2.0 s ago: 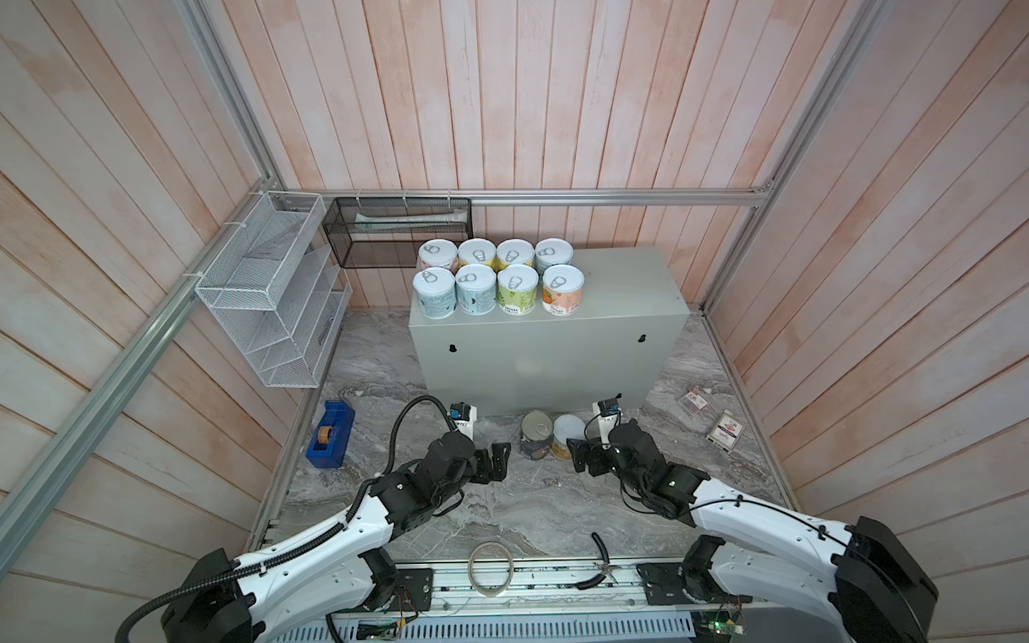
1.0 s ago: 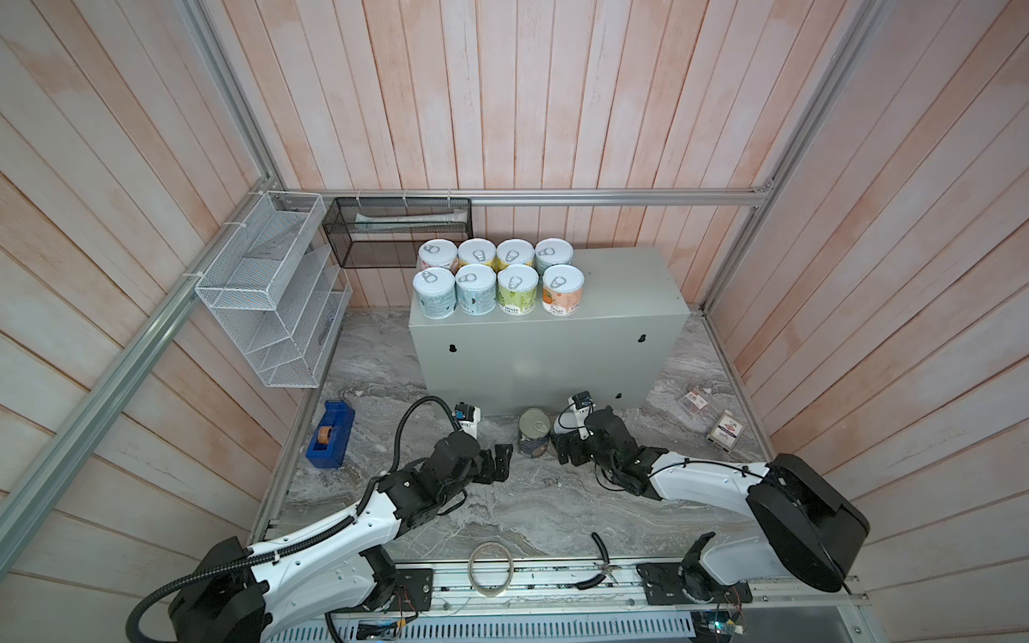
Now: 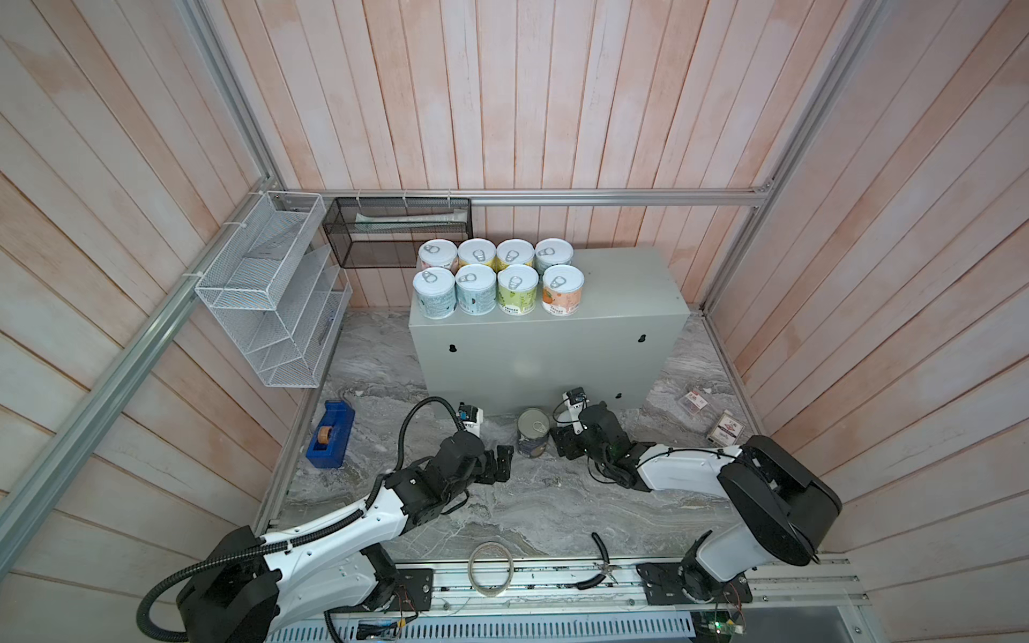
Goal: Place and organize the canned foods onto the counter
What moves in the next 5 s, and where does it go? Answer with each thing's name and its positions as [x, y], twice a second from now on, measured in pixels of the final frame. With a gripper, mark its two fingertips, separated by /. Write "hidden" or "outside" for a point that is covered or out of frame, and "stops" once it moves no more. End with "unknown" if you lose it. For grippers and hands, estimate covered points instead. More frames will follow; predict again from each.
yellow can with white lid: [568, 436] [572, 434] [582, 398] [611, 329] [617, 290] [608, 279] [601, 276] [599, 269] stops
robot's left gripper: [475, 446]/[512, 450] [473, 446]/[511, 449] [471, 443]/[509, 446] [465, 438]/[503, 440] [462, 433]/[499, 435] stops
robot's right gripper: [551, 431]/[576, 421] [553, 440]/[578, 429] [559, 398]/[585, 385] [595, 312]/[631, 303] [602, 285]/[637, 280] [586, 271]/[619, 266] [575, 273]/[607, 267] [576, 256]/[610, 251] [577, 257]/[609, 252] [578, 250]/[619, 244] [606, 233]/[641, 229]

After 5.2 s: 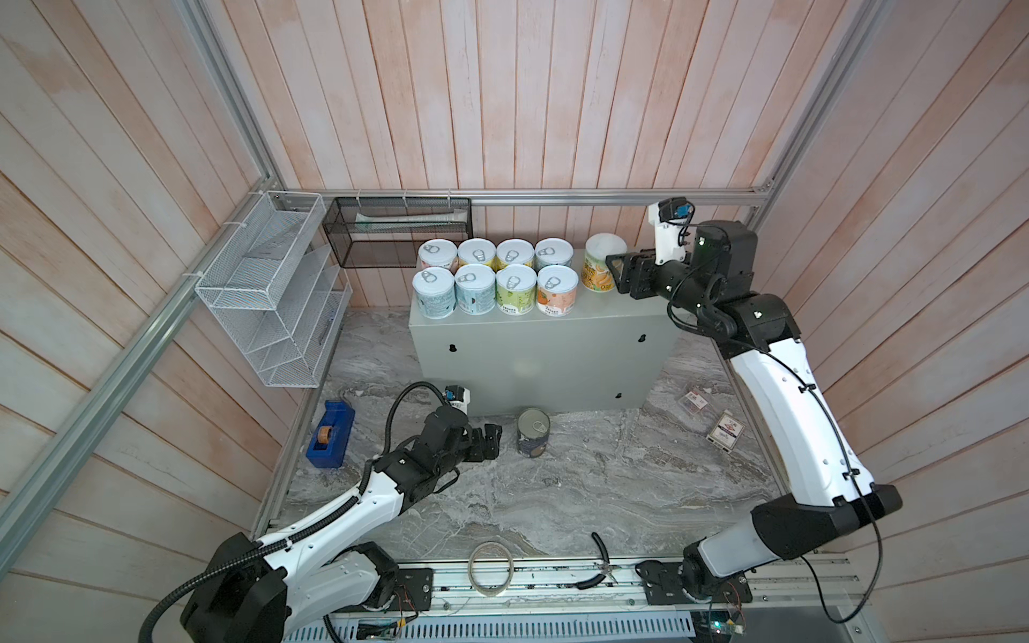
robot's left gripper: [464, 430]/[501, 430] [466, 429]/[502, 430] [467, 428]/[503, 428] [466, 429]/[503, 429] [466, 429]/[502, 429] [464, 433]/[500, 433] [459, 449]/[494, 447] [463, 445]/[497, 443] [462, 445]/[496, 443] stops
robot's right gripper: [607, 260]/[638, 255] [608, 262]/[632, 259] [598, 260]/[617, 258] [593, 262]/[611, 261] [607, 260]/[628, 257] [566, 379]/[599, 359] [547, 443]/[579, 423] [523, 441]/[554, 419] [507, 432]/[537, 413] [505, 423]/[531, 409] [503, 418]/[526, 405]

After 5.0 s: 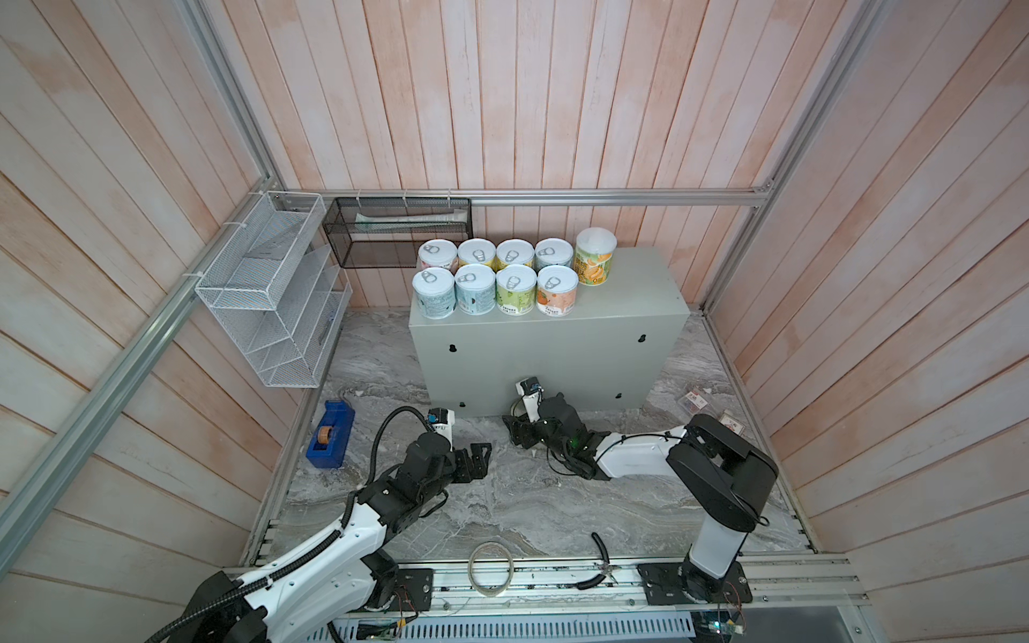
dark blue can with metal lid: [526, 423] [538, 431] [565, 418] [600, 353] [620, 313] [614, 288] [607, 284] stops
robot's right gripper: [503, 418]/[526, 405] [508, 433]/[530, 419] [540, 418]/[564, 406] [583, 336]/[613, 326] [595, 300]/[630, 290] [591, 274]/[626, 266] [586, 268]/[618, 262] [580, 261]/[617, 254] [588, 240]/[630, 232] [661, 252]/[712, 252] [651, 271]/[689, 275]

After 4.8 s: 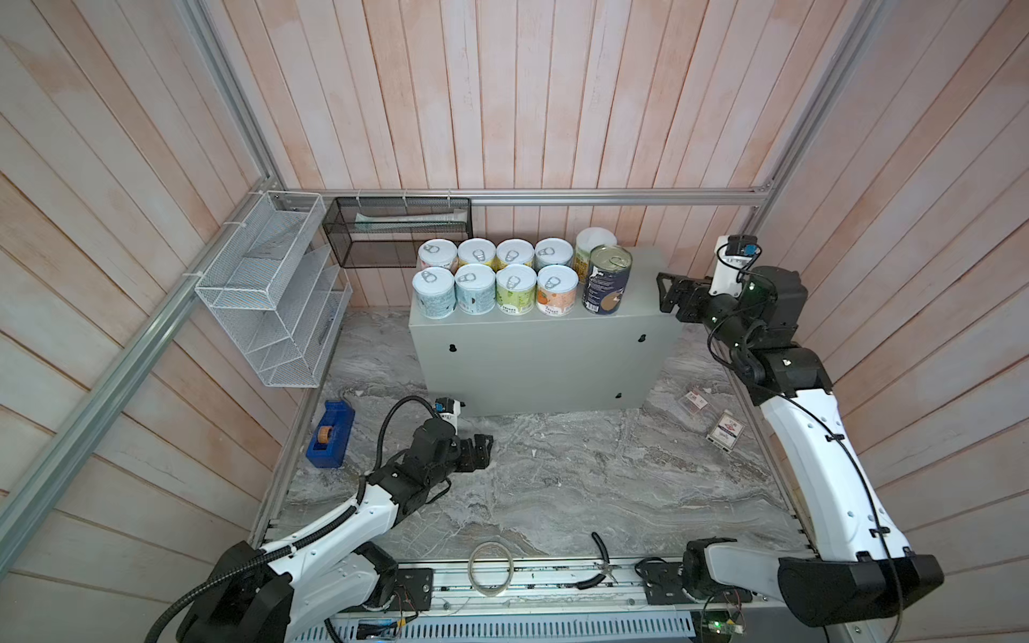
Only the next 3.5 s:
robot's left gripper: [458, 440]/[492, 440] [458, 440]/[492, 439] [458, 440]/[492, 440] [442, 434]/[480, 431] [398, 410]/[441, 401] [367, 414]/[413, 403] [355, 413]/[394, 401] [372, 394]/[410, 389]
robot's right gripper: [658, 276]/[701, 280] [639, 272]/[673, 275] [621, 276]/[655, 278] [662, 287]/[706, 293] [683, 335]/[729, 347] [668, 376]/[711, 387] [661, 373]/[704, 381] [659, 403]/[700, 409]

